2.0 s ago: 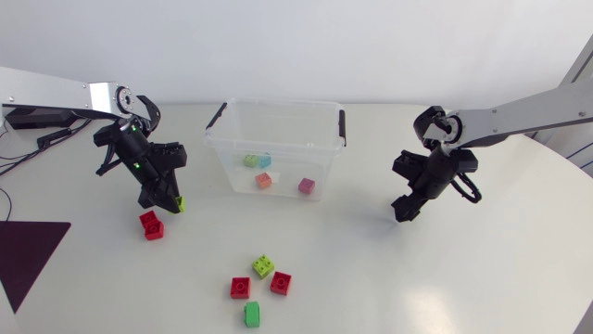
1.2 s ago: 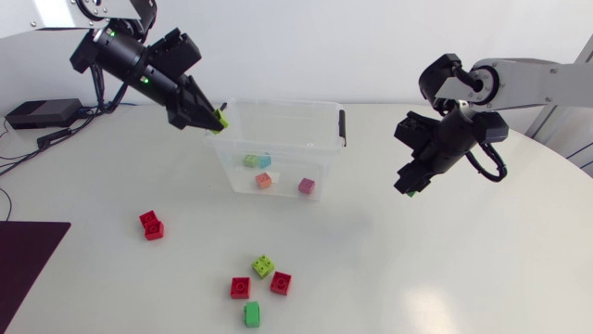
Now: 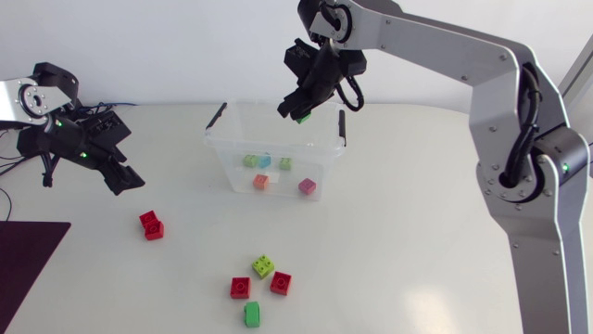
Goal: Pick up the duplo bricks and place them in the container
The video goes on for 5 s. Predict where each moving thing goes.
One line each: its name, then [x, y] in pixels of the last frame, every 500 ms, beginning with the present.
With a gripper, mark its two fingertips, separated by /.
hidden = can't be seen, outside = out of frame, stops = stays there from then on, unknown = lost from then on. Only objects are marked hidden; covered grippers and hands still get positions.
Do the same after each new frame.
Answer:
green duplo brick: [302, 115] hidden hidden hidden [299, 163] hidden hidden hidden [299, 163] [299, 163] hidden
red duplo brick: [148, 220] [148, 220] [147, 219] [150, 211] [165, 174] [191, 144] [223, 120] [251, 169] [256, 169] stops
red duplo brick: [154, 230] [158, 227] [163, 225] [167, 223] stops
red duplo brick: [281, 283] [281, 283] [281, 283] [281, 283] [281, 283] hidden hidden hidden [293, 150] [299, 119] [297, 156]
orange duplo brick: [260, 182] [260, 182] [260, 182] [260, 182] hidden hidden hidden [263, 182] [272, 185] [272, 185] hidden
robot's left gripper: [130, 162]/[148, 187] [129, 211]/[137, 241] [152, 199]/[159, 228] [153, 217]/[155, 227] [166, 178]/[170, 189] [197, 130]/[203, 141] [230, 112]/[237, 120] [229, 110]/[246, 127] [160, 161]/[169, 193] [163, 199]/[160, 230] [174, 213]/[170, 239]
robot's right gripper: [294, 121]/[303, 115] [285, 119]/[313, 102] [291, 144]/[321, 121] [296, 217]/[321, 176] [295, 308]/[308, 262] [274, 306]/[287, 266] [281, 292]/[285, 278] [297, 256]/[302, 242] [287, 150]/[297, 141] [295, 112]/[305, 107] [276, 126]/[306, 108]

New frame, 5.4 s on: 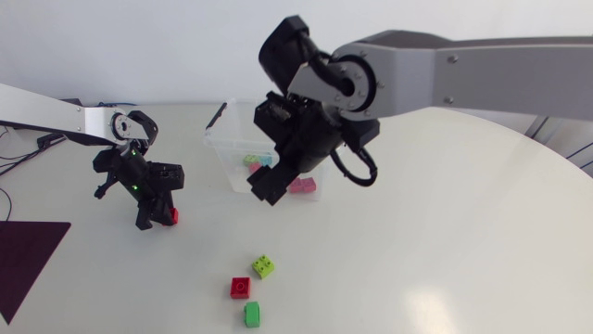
red duplo brick: [170, 217] [181, 158] [215, 114] hidden hidden hidden [246, 184] stops
lime green duplo brick: [263, 266] [264, 268] [264, 267] [271, 267] [282, 241] [293, 208] [304, 175] hidden hidden [315, 170] [315, 170]
red duplo brick: [240, 288] [240, 288] [240, 288] [240, 288] [240, 288] [240, 288] [240, 288] [230, 269] [217, 246] [204, 175] [197, 126]
robot's left gripper: [174, 216]/[172, 226] [180, 162]/[181, 173] [216, 109]/[220, 120] [246, 112]/[255, 124] [206, 93]/[225, 118] [218, 219]/[215, 263] [238, 253]/[231, 300] [245, 267]/[240, 306] [230, 265]/[229, 280] [206, 175]/[210, 188] [199, 125]/[207, 134]
robot's right gripper: [263, 198]/[294, 169] [262, 267]/[287, 237] [253, 278]/[280, 251] [263, 278]/[273, 267] [291, 203]/[303, 196] [302, 113]/[315, 109] [296, 119]/[318, 113] [281, 141]/[318, 126] [278, 280]/[297, 234] outside/[271, 292] outside/[256, 295]

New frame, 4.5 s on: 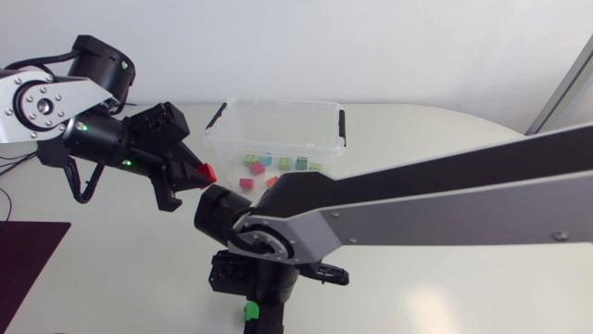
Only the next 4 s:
red duplo brick: [204, 175] [197, 126] [205, 103] [251, 142] [286, 168] [296, 171] [295, 170] stops
green duplo brick: [252, 315] hidden hidden hidden hidden hidden [302, 175] [310, 179] [310, 179]
robot's left gripper: [206, 175]/[210, 188] [199, 125]/[207, 134] [204, 103]/[214, 111] [238, 101]/[252, 108] [201, 104]/[231, 119] [133, 115]/[171, 133] [80, 141]/[130, 156] [77, 157]/[128, 169] [69, 162]/[123, 175]
robot's right gripper: outside/[271, 292] outside/[256, 295] [257, 327]/[256, 309] [269, 295]/[272, 274] [289, 160]/[298, 147] [287, 129]/[297, 121] [286, 132]/[311, 114] [368, 102]/[408, 81] [431, 133]/[483, 114]

